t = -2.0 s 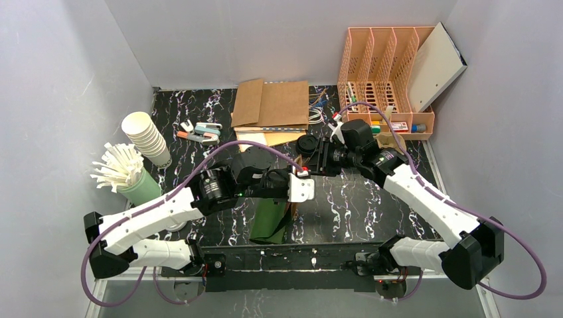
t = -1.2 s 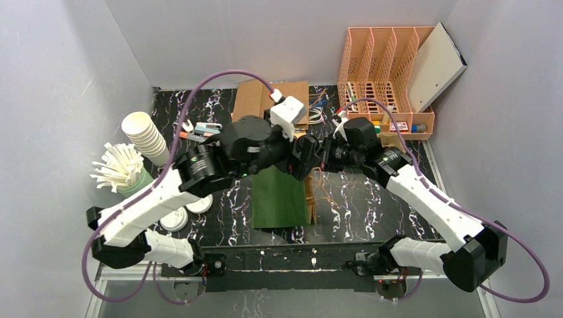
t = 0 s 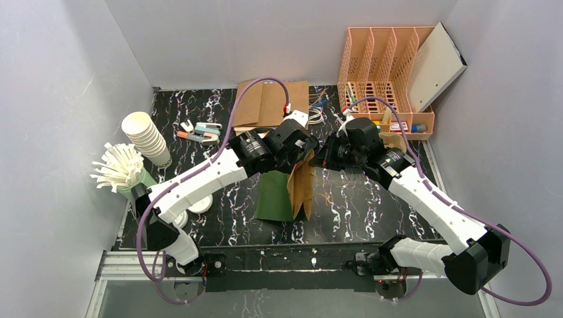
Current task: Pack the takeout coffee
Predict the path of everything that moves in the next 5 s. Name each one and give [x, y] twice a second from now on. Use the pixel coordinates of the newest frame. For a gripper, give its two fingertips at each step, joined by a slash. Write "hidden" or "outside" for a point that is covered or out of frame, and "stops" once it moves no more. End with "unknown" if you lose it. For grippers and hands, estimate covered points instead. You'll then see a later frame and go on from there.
green paper bag: [285, 187] [287, 177] [290, 173] [293, 173] [296, 170] [301, 163] [304, 163] [305, 159] [304, 159] [294, 159] [296, 162]
left gripper: [305, 160]/[311, 151] [301, 147]/[306, 141] [304, 142]/[310, 137] [306, 143]/[311, 138] [304, 143]/[309, 138] [296, 145]/[299, 138] [294, 146]/[298, 139] [288, 144]/[291, 137] stops
right gripper: [311, 163]/[311, 159] [318, 157]/[318, 153] [322, 152]/[323, 145] [321, 151]/[322, 144] [318, 151]/[319, 146] [312, 156]/[312, 152] [318, 148]/[318, 143] [322, 150]/[322, 144] [321, 151]/[321, 139] [322, 151]/[322, 128] [315, 144]/[317, 130]

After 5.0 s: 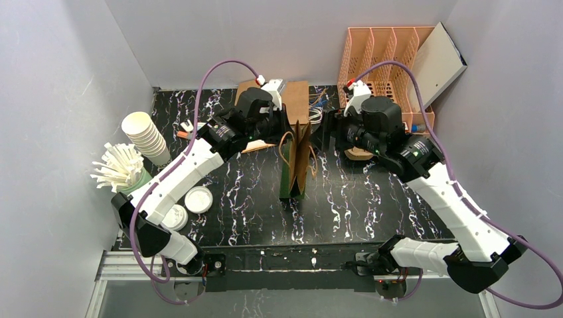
green paper bag: [296, 162] [297, 163] [298, 163] [299, 162] [303, 157] [304, 152] [301, 151] stops
left gripper: [288, 141]/[291, 134] [283, 137]/[288, 129] [279, 132]/[284, 123] [288, 144]/[297, 133] [300, 166]/[304, 157] [272, 157]/[274, 152] [267, 151]/[270, 147] [275, 146]/[279, 137] [286, 138]/[291, 122] [300, 145]/[304, 135] [304, 150]/[308, 144]
right gripper: [315, 144]/[317, 130] [314, 143]/[315, 132] [314, 141]/[314, 134] [314, 140]/[314, 135] [317, 137]/[317, 132] [327, 138]/[327, 132] [328, 137]/[328, 132] [316, 130]/[316, 124] stops

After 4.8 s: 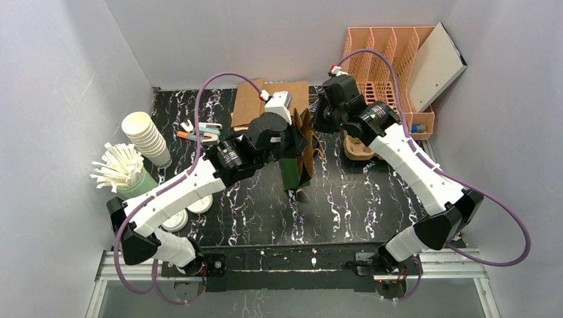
green paper bag: [297, 152] [299, 149] [298, 147] [295, 145] [293, 141] [294, 133] [291, 132] [283, 131] [273, 130] [274, 142] [278, 151]
left gripper: [304, 148]/[307, 141] [304, 156]/[309, 150] [302, 161]/[309, 154] [301, 162]/[309, 154] [299, 159]/[309, 151] [297, 146]/[307, 136] [294, 140]/[305, 130] [287, 138]/[298, 127] [277, 137]/[289, 126] [272, 137]/[282, 119] [269, 136]/[277, 113]
right gripper: [313, 128]/[313, 123] [313, 125]/[313, 120] [313, 122]/[313, 117] [314, 119]/[314, 114] [315, 116]/[315, 111] [320, 115]/[320, 111] [321, 118]/[321, 113] [315, 120]/[315, 115] [307, 121]/[306, 116] [302, 126]/[301, 121] [302, 128]/[298, 123]

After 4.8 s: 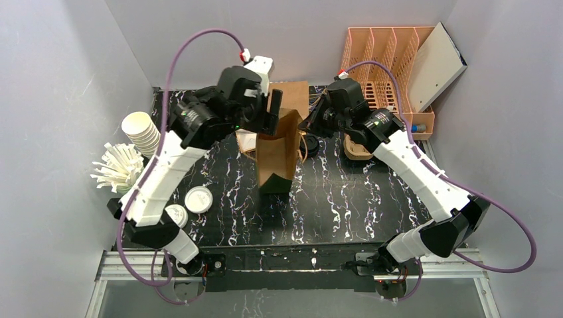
green paper bag: [278, 151] [278, 151] [279, 151] [279, 151] [279, 151] [276, 152] [271, 152] [255, 152] [249, 152] stops
left gripper: [270, 134]/[278, 112] [268, 139]/[274, 116] [265, 144]/[271, 121] [265, 147]/[269, 125] [266, 148]/[270, 129] [267, 148]/[270, 136] [263, 146]/[267, 141] [242, 138]/[246, 134] [235, 125]/[238, 110] [238, 123]/[241, 105] [243, 125]/[246, 107]
right gripper: [300, 129]/[299, 125] [305, 126]/[296, 120] [309, 123]/[293, 115] [320, 135]/[305, 124] [334, 159]/[327, 143] [342, 153]/[338, 140] [356, 146]/[350, 137] [373, 144]/[362, 137] [375, 146]/[365, 140] stops

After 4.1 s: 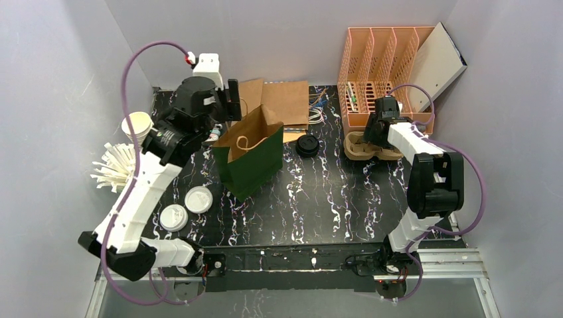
left gripper: [235, 121]/[238, 103] [240, 123]/[242, 105] [244, 125]/[247, 108] [249, 128]/[252, 111] [254, 130]/[256, 113] [258, 132]/[261, 116] [263, 134]/[266, 119] [268, 136]/[270, 121] [273, 138]/[275, 124] [277, 140]/[280, 127] [282, 142]/[284, 130]
right gripper: [375, 147]/[366, 141] [373, 148]/[365, 141] [372, 148]/[363, 142] [370, 149]/[362, 143] [369, 150]/[361, 144] [367, 151]/[359, 145] [366, 152]/[358, 146] [364, 152]/[357, 147] [362, 153]/[355, 148] stops

